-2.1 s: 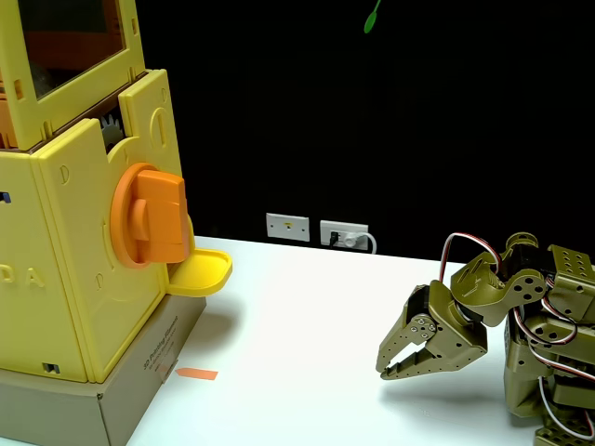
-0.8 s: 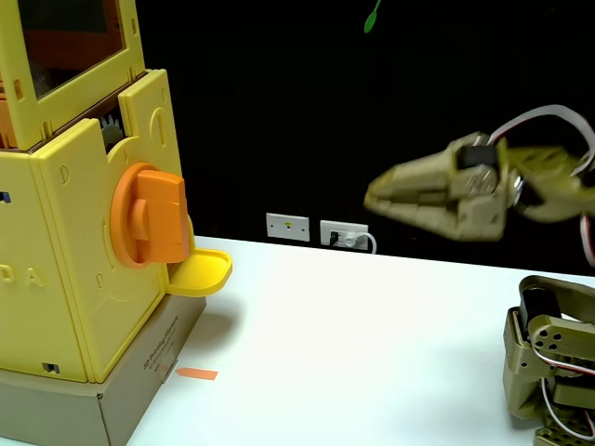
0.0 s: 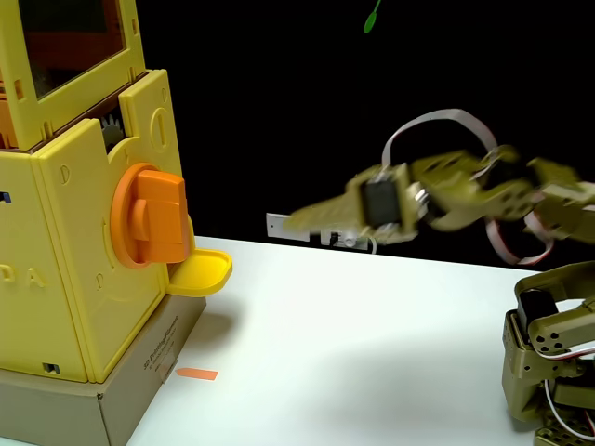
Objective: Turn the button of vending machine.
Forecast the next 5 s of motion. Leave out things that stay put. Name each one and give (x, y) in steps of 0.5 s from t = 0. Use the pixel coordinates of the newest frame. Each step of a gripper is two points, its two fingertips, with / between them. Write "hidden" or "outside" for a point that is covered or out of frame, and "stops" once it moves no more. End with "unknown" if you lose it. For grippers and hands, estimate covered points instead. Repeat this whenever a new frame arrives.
gripper: (286, 222)/(286, 222) (265, 233)/(265, 233) (261, 241)/(261, 241) (221, 220)/(207, 234) (211, 217)/(181, 229) (177, 210)/(150, 219) (169, 209)/(157, 215) (166, 212)/(162, 214) (164, 215)/(161, 211) (165, 231)/(166, 220) (161, 216)/(165, 212)

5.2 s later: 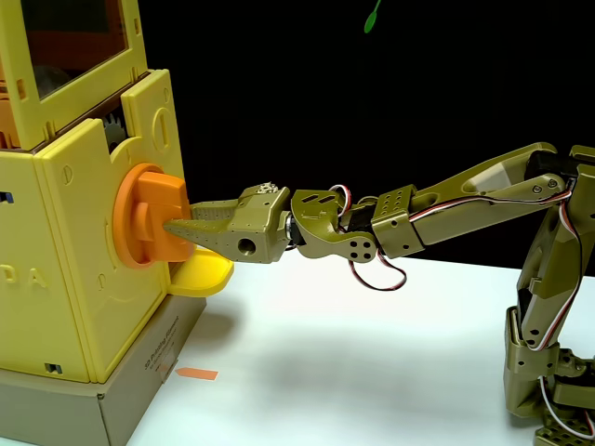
gripper: (161, 219)/(165, 215) (159, 221)/(163, 217) (155, 238)/(168, 225) (172, 234)/(186, 211) (239, 236)/(240, 174) (242, 249)/(210, 235) (210, 216)/(176, 227) (183, 199)/(151, 210) (172, 203)/(156, 213) (165, 204)/(161, 208) (165, 208)/(162, 210)

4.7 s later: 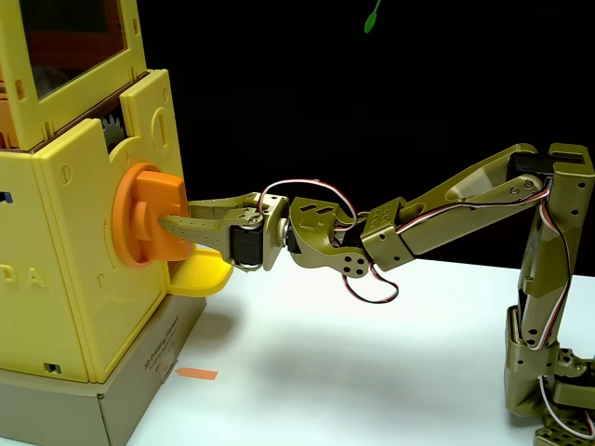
gripper: (165, 205)/(161, 209) (165, 210)/(162, 208) (164, 215)/(166, 203) (164, 213)/(168, 208) (164, 217)/(169, 212) (166, 229)/(184, 210) (182, 210)/(197, 188) (273, 226)/(274, 188) (310, 263)/(310, 263) (333, 329)/(333, 329) (361, 364)/(361, 364)

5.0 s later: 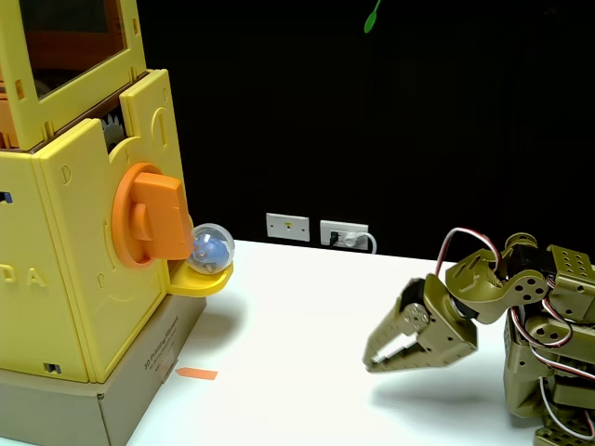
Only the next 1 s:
gripper: (361, 364)/(361, 364) (384, 381)/(384, 381) (383, 381)/(383, 381)

